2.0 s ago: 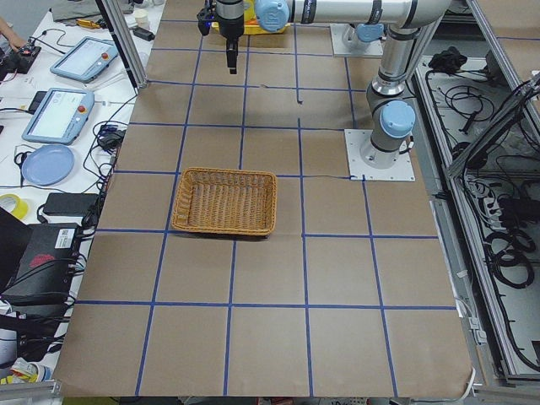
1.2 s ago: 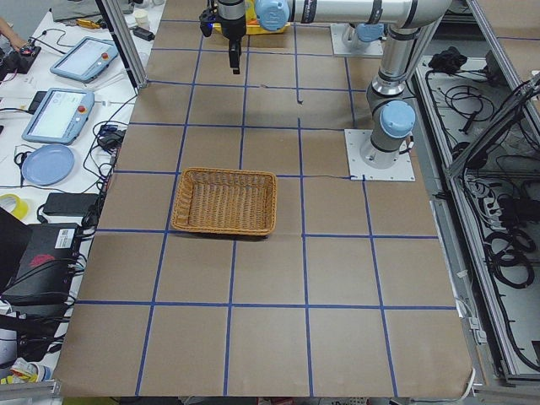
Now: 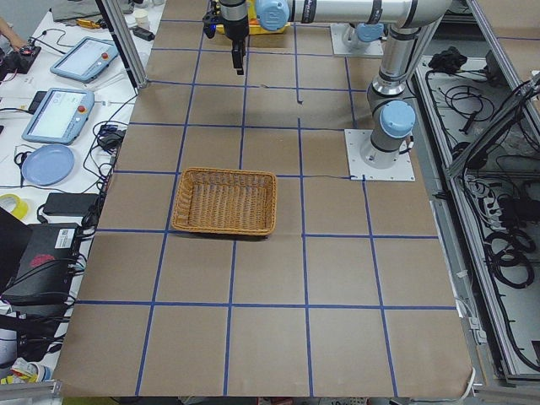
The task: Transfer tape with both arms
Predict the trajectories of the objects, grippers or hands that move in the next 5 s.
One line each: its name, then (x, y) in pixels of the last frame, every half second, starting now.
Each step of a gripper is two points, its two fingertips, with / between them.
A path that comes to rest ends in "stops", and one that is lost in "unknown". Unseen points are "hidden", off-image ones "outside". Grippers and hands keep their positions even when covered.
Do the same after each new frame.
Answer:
yellow tape roll: hidden hidden hidden hidden hidden hidden hidden hidden (254, 66) (258, 80) (263, 96)
right gripper: outside outside outside outside outside outside outside outside (247, 72)/(250, 68) (250, 80)/(254, 75) (254, 89)/(259, 84)

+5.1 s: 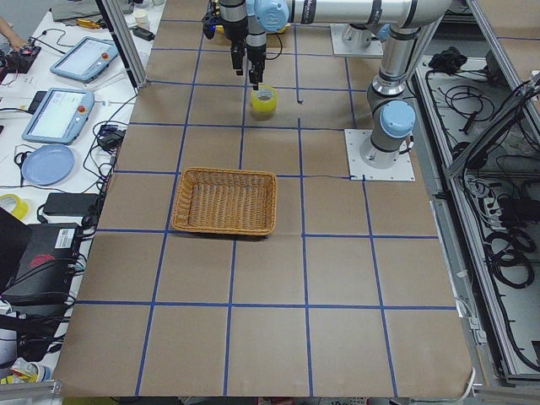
yellow tape roll: (264, 99) (264, 99) (264, 99) (264, 99) (264, 99) (264, 99) (264, 99) (260, 99) (257, 100) (252, 105) (240, 122)
left gripper: (240, 75)/(239, 71) (244, 78)/(243, 73) (248, 80)/(247, 76) (252, 83)/(252, 79) (255, 91)/(254, 87) (257, 98)/(257, 94) (259, 105)/(259, 101) (256, 107)/(256, 102) (254, 108)/(254, 104) (249, 115)/(249, 111) (235, 135)/(236, 130)

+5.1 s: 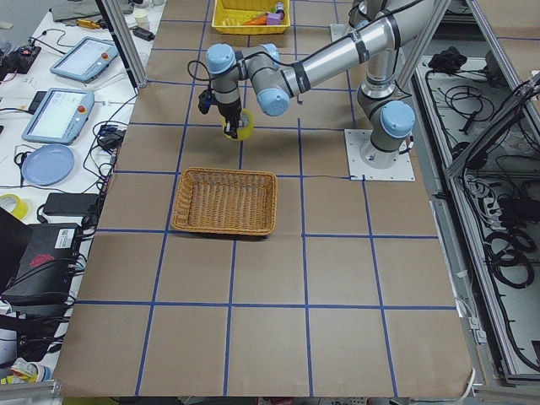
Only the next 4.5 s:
yellow tape roll: (238, 125) (238, 151) (237, 178) (235, 197) (232, 202) stops
left gripper: (233, 138)/(234, 133) (231, 166)/(232, 161) (229, 193)/(231, 188) (226, 212)/(228, 207) (219, 216)/(222, 209) (214, 196)/(218, 189) (220, 152)/(222, 146) (226, 108)/(226, 103) (236, 90)/(236, 86) (246, 72)/(245, 68)

